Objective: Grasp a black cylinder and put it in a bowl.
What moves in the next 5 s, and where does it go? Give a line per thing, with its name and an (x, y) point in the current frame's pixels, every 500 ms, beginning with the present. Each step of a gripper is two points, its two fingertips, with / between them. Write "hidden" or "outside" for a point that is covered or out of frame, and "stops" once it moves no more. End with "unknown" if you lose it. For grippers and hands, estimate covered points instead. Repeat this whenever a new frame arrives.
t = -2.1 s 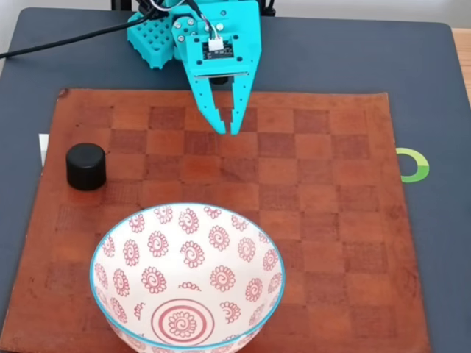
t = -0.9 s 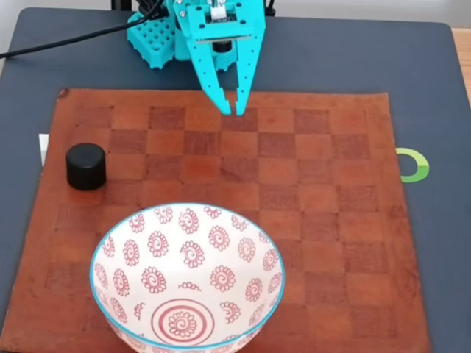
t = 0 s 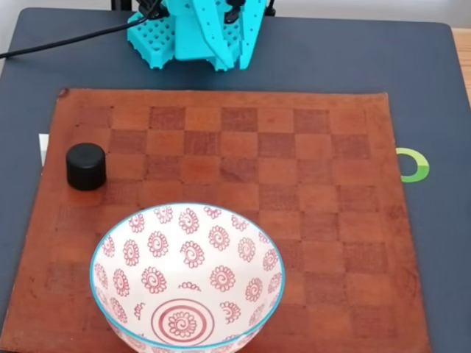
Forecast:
black cylinder: (86, 166) (86, 166) (86, 166) (86, 166) (86, 166) (86, 166) hidden hidden hidden hidden (138, 100)
turquoise gripper: (230, 68)/(243, 68) (165, 83)/(198, 82) (68, 109)/(135, 106) (47, 136)/(121, 138) (42, 161)/(118, 164) (43, 168)/(111, 170) (57, 168)/(109, 168) (63, 167)/(105, 167) (66, 164)/(107, 164) (74, 122)/(120, 121) (110, 105)/(162, 103)

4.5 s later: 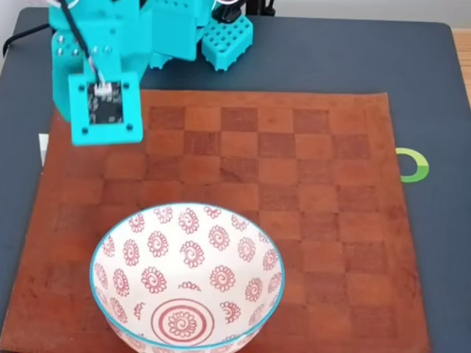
black cylinder: hidden (134, 97) (194, 140) (190, 251) (192, 305) (198, 320) (205, 297) (204, 300) (204, 299) (203, 301) (201, 307)
turquoise gripper: (72, 124)/(118, 123) (106, 102)/(158, 100) (165, 149)/(217, 140) (159, 218)/(219, 206) (160, 232)/(206, 224) (166, 210)/(184, 210) (145, 118)/(160, 121) (168, 66)/(181, 68) (176, 68)/(189, 71) (184, 75)/(196, 78) (190, 89)/(202, 92)

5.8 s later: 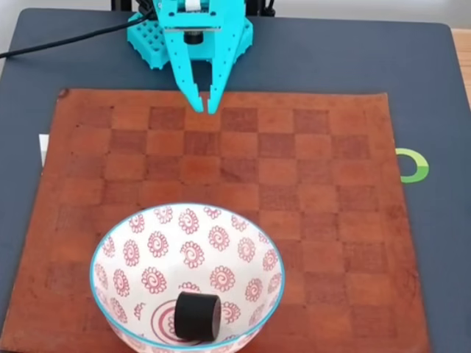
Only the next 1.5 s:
black cylinder: (197, 317) (201, 306) (199, 312) (198, 315)
turquoise gripper: (199, 111)/(211, 113) (203, 127)/(215, 129) (200, 135)/(212, 137) (201, 135)/(212, 137)

